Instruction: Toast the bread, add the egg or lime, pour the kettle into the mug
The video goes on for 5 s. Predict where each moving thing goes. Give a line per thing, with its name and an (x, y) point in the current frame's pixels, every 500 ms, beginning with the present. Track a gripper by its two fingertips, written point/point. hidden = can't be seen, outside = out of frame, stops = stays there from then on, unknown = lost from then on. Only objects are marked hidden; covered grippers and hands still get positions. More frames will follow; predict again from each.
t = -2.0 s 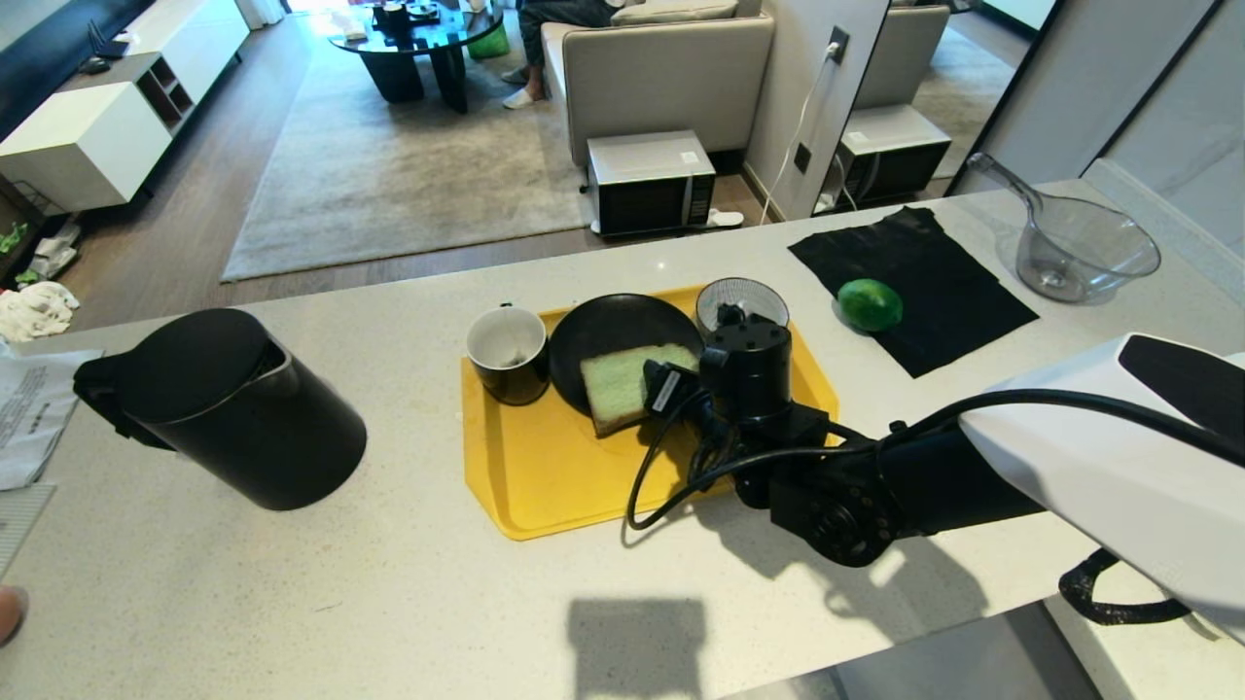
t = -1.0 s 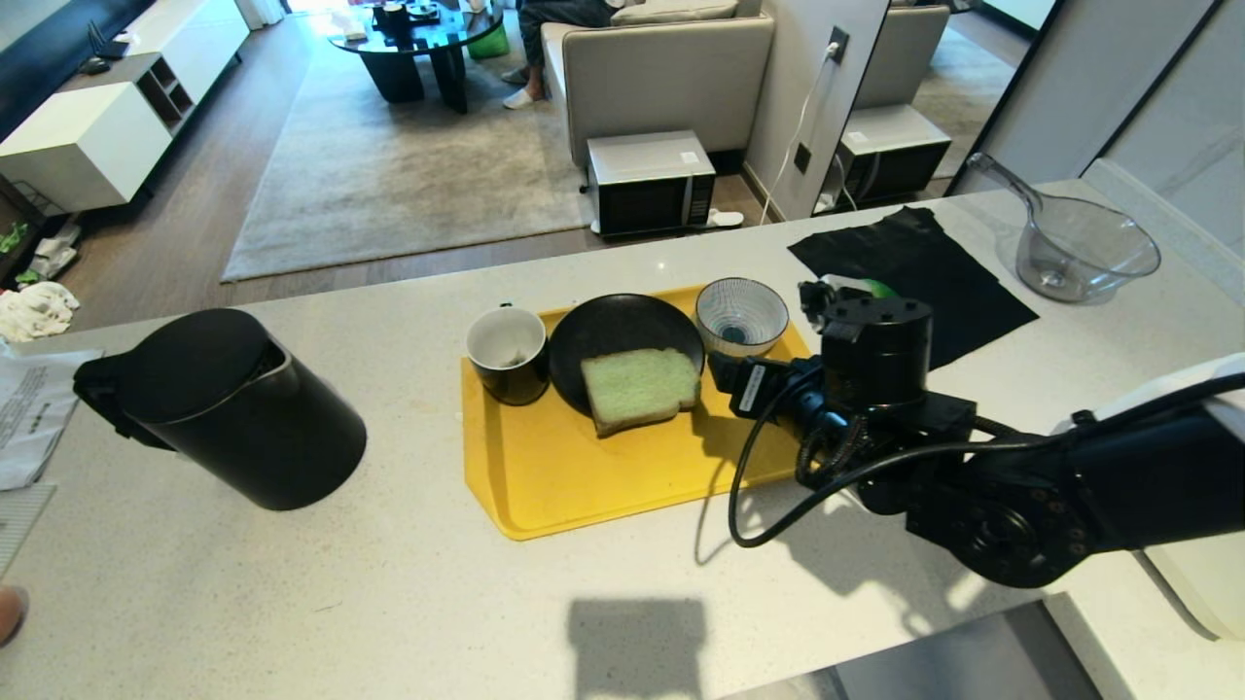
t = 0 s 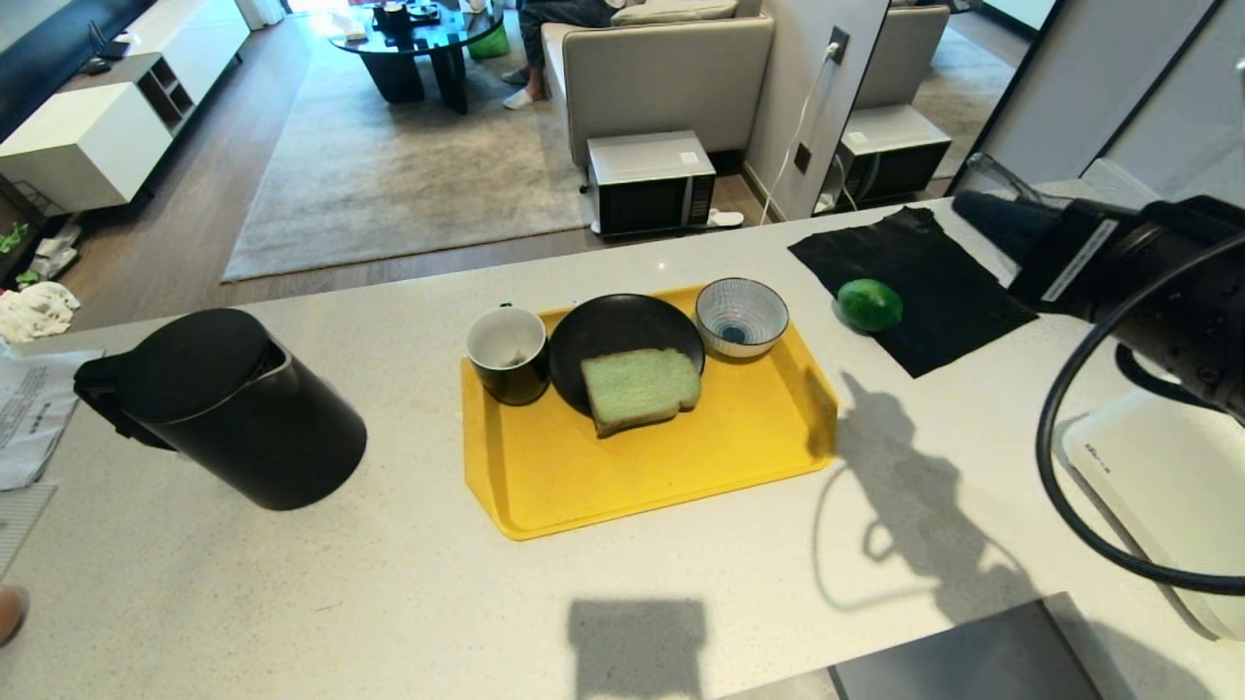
robot's right gripper: (957, 192)/(1008, 203) (1223, 63)/(1224, 63) outside outside outside outside outside stops

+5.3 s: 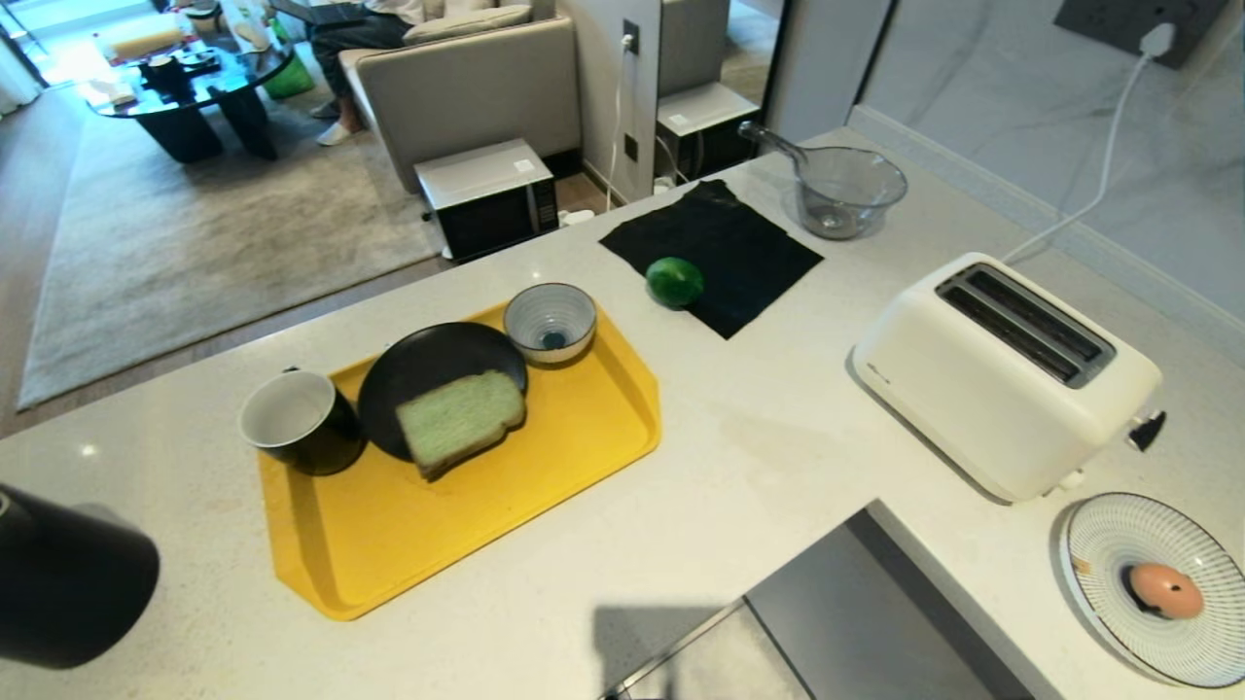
brown egg: (1165, 591) (1111, 555) stops

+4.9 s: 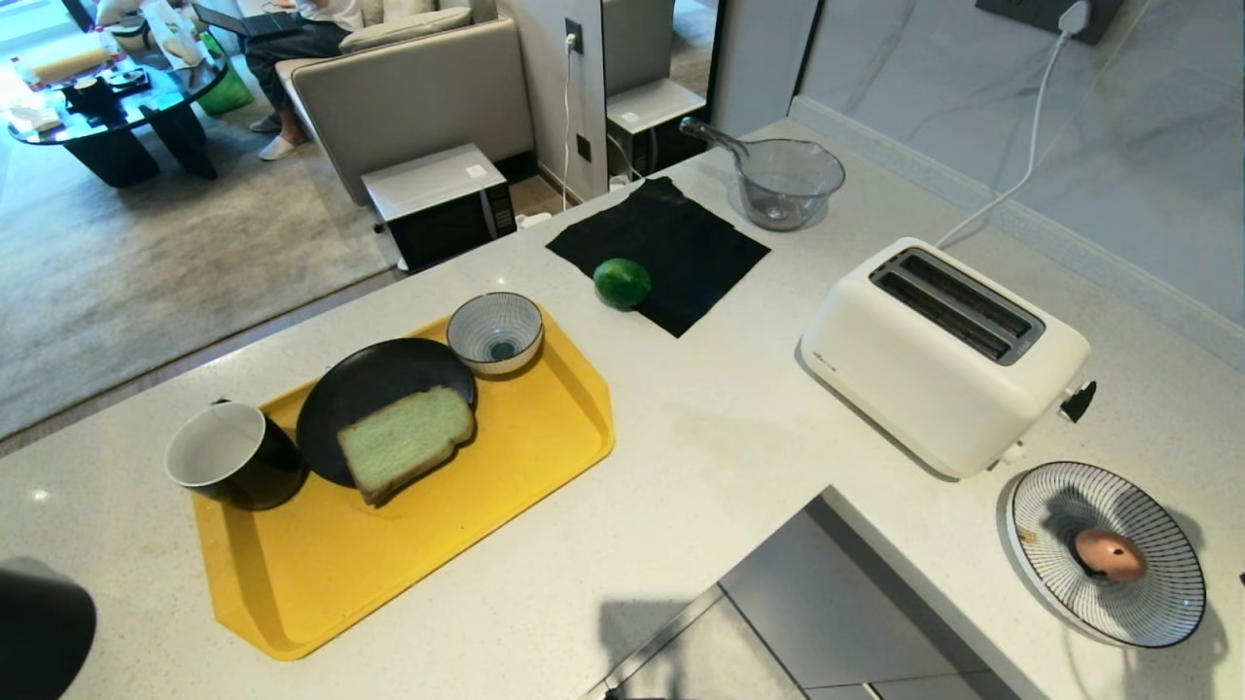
robot's right gripper: outside (1202, 604)/outside (1184, 607)/(1224, 526) (1178, 618)/(1202, 528) (1156, 615)/(1176, 527) (1136, 612)/(1151, 524) (1118, 596)/(1133, 511) (1107, 592)/(1121, 508) (1106, 598)/(1119, 514) (1103, 609)/(1114, 524) (1096, 610)/(1106, 525)

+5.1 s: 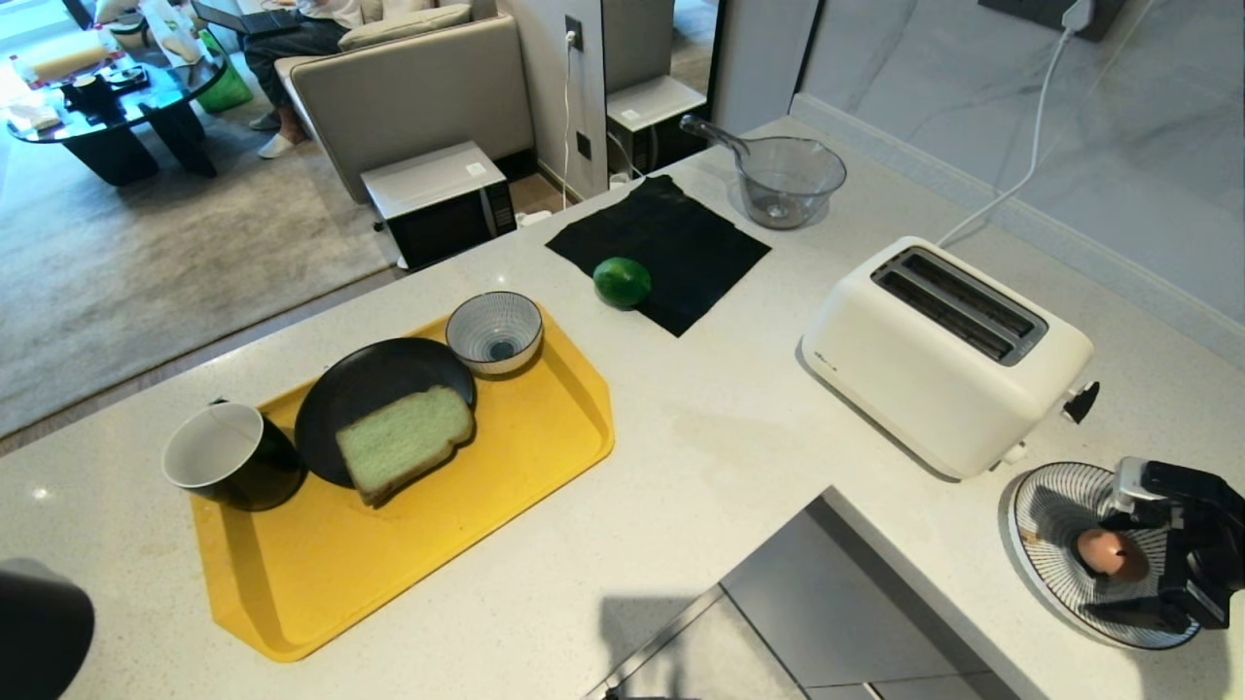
brown egg: (1103, 550) (1103, 554) (1101, 559) (1105, 557) (1118, 544) (1139, 518) (1192, 487) (1235, 446) hidden hidden hidden
robot's right gripper: (1096, 610)/(1106, 525) (1097, 597)/(1104, 539) (1100, 587)/(1103, 553) (1100, 583)/(1104, 550) (1110, 575)/(1116, 542) (1129, 544)/(1140, 512) (1173, 511)/(1192, 481) (1217, 473)/outside outside outside outside

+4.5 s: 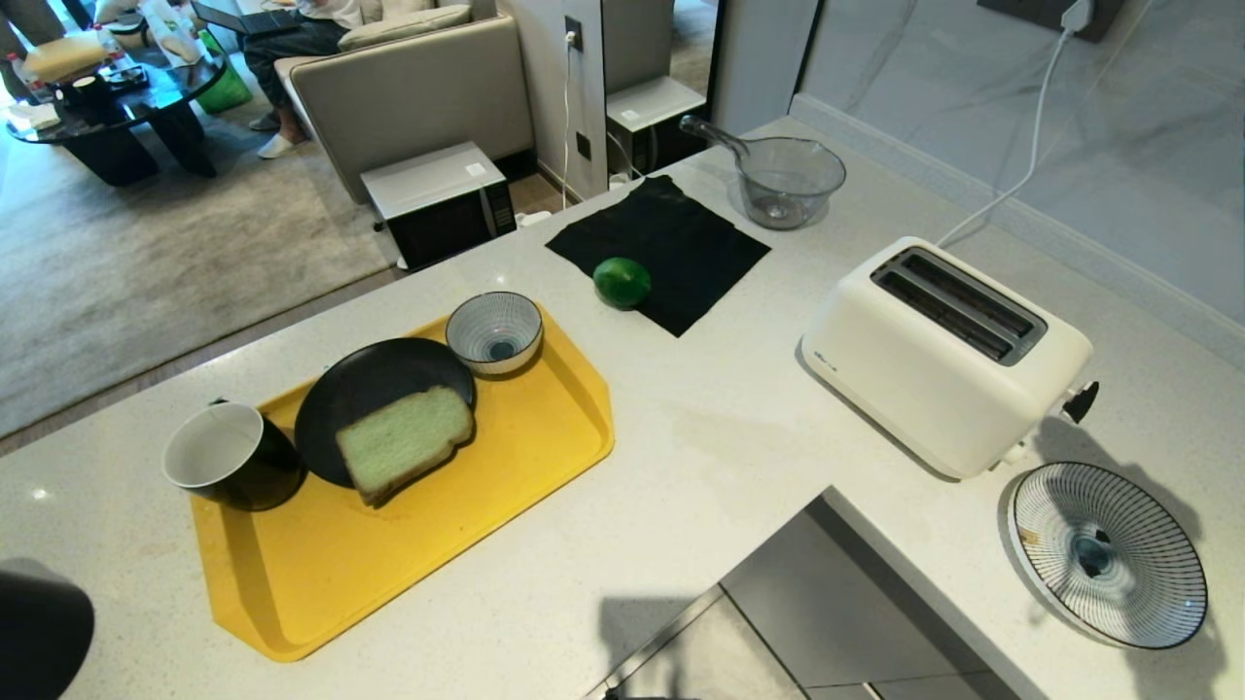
brown egg: hidden hidden hidden (1241, 235) (1210, 238) (1189, 240) (1161, 248) (1136, 262) (1123, 278) (1120, 288) (1127, 292)
robot's right gripper: outside outside outside (1242, 224)/outside (1135, 224)/(1182, 231) (1128, 240)/(1176, 243) (1100, 241)/(1146, 245) (1067, 253)/(1111, 254) (1058, 273)/(1104, 271) (1068, 290)/(1116, 284) (1081, 289)/(1130, 282)

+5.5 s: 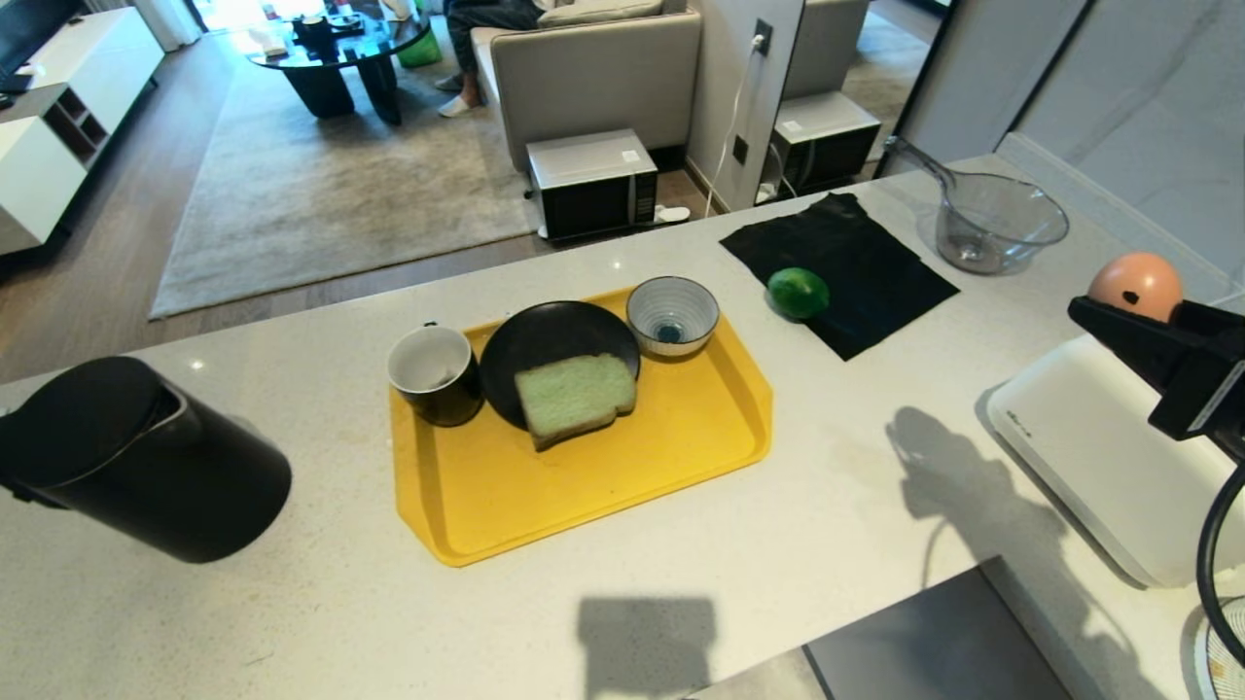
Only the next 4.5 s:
brown egg: (1134, 296) (1039, 266) (944, 237) (817, 258) (733, 245) (690, 261) (697, 264) (711, 274) (708, 285) (696, 294)
robot's right gripper: (1076, 300)/(1124, 293) (1039, 294)/(1081, 278) (906, 242)/(951, 221) (781, 274)/(823, 248) (705, 262)/(743, 239) (671, 280)/(703, 257) (682, 279)/(712, 259) (699, 294)/(727, 274) (706, 287)/(734, 267) (686, 309)/(712, 286)

